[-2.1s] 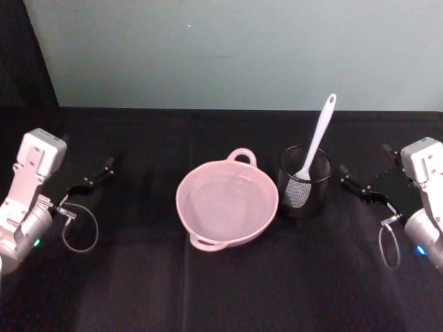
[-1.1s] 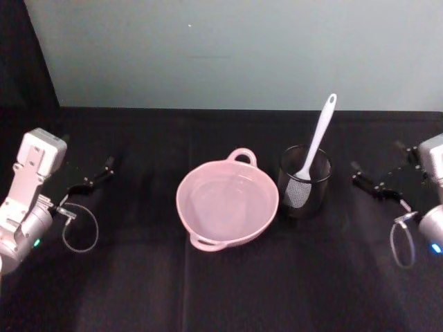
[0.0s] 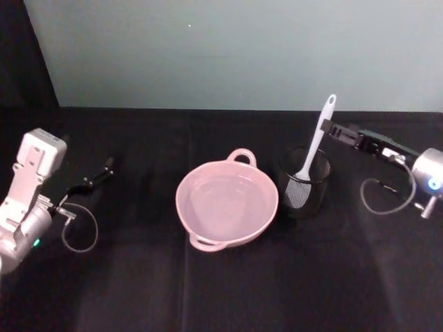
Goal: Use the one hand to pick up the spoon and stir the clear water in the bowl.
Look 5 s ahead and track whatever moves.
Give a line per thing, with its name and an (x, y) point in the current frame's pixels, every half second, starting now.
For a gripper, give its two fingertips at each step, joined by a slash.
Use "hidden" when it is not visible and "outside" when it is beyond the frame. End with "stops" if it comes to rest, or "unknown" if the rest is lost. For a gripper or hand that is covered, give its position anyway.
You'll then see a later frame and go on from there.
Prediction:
white spatula spoon: (311, 154) (311, 154) (311, 154) (311, 154) (315, 145) (321, 102) (280, 84) (243, 129) (232, 162) (210, 176) (217, 156)
robot's right gripper: (321, 124)/(346, 126) (304, 115)/(329, 116) (307, 116)/(327, 117) (314, 116)/(322, 117) (319, 111)/(323, 111) (327, 56)/(331, 54) (268, 46)/(273, 42) (238, 104)/(242, 100) (231, 144)/(234, 139) (205, 150)/(208, 145) (207, 130)/(211, 125)

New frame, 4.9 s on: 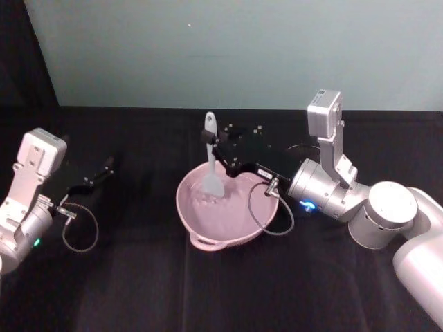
white spatula spoon: (212, 158) (236, 149) (247, 163) (224, 171) (216, 162) (224, 146) (244, 152) (231, 170) (213, 172) (221, 174) (228, 175)
robot's right gripper: (204, 135)/(208, 130) (228, 126)/(232, 121) (241, 138)/(245, 133) (220, 152)/(223, 147) (198, 139)/(202, 135) (214, 115)/(219, 111) (238, 125)/(242, 120) (221, 146)/(225, 141) (200, 136)/(204, 132) (221, 111)/(226, 108) (242, 121)/(247, 117)

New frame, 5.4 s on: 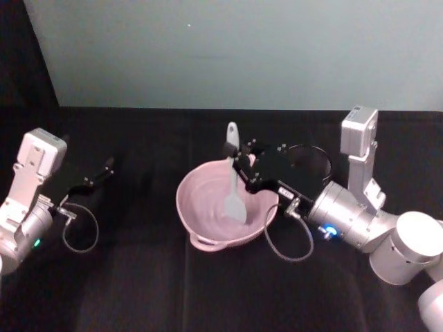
white spatula spoon: (234, 176) (229, 163) (224, 149) (229, 162) (235, 175) (214, 172) (214, 151) (230, 146) (223, 162) (221, 156) (228, 137)
robot's right gripper: (224, 149)/(228, 144) (198, 145)/(202, 141) (214, 122)/(219, 118) (239, 125)/(243, 122) (227, 145)/(231, 141) (201, 145)/(205, 141) (207, 120)/(211, 116) (229, 117)/(233, 113) (225, 134)/(230, 130) (196, 131)/(200, 127) (220, 103)/(224, 100)

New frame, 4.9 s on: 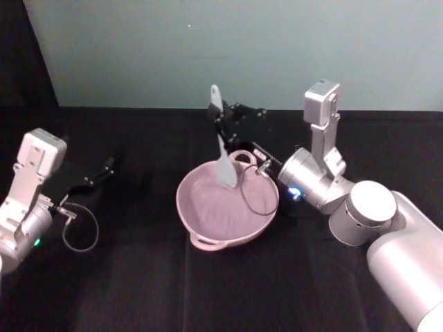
white spatula spoon: (221, 139) (246, 141) (230, 165) (225, 152) (219, 138) (212, 152) (205, 165) (204, 163) (215, 152) (225, 163) (206, 171)
robot's right gripper: (211, 108)/(216, 105) (236, 112)/(241, 108) (219, 134)/(223, 129) (193, 127)/(198, 123) (209, 107)/(214, 104) (234, 113)/(239, 109) (205, 143)/(209, 139) (185, 133)/(190, 129) (216, 114)/(220, 110) (231, 123)/(236, 119) (191, 144)/(196, 139)

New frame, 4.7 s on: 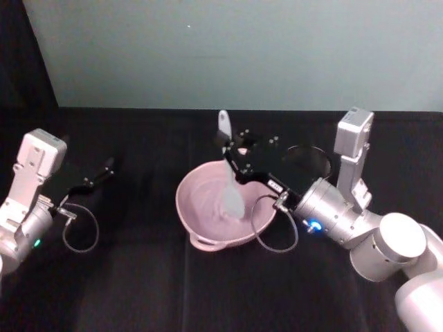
white spatula spoon: (229, 167) (202, 168) (222, 152) (250, 155) (256, 167) (257, 174) (230, 177) (218, 161) (239, 153) (249, 147) (289, 111)
robot's right gripper: (217, 136)/(222, 132) (183, 139)/(188, 135) (208, 117)/(213, 113) (237, 122)/(242, 119) (246, 136)/(250, 132) (255, 144)/(260, 140) (224, 149)/(228, 145) (212, 128)/(216, 125) (236, 127)/(241, 123) (242, 118)/(247, 115) (307, 62)/(311, 61)

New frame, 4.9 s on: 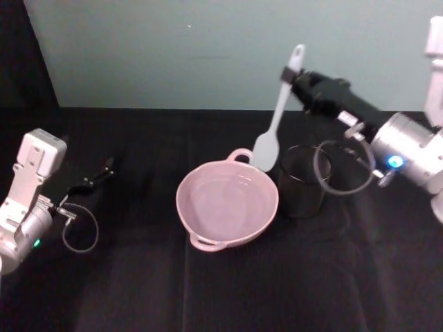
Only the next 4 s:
white spatula spoon: (279, 113) (330, 104) (319, 133) (314, 148) (312, 156) stops
robot's right gripper: (284, 74)/(288, 72) (345, 64)/(349, 64) (331, 97)/(335, 97) (322, 117)/(326, 118) (321, 119)/(325, 120) (314, 117)/(330, 119) (308, 132)/(339, 123) (334, 140)/(372, 120) (368, 141)/(411, 122)

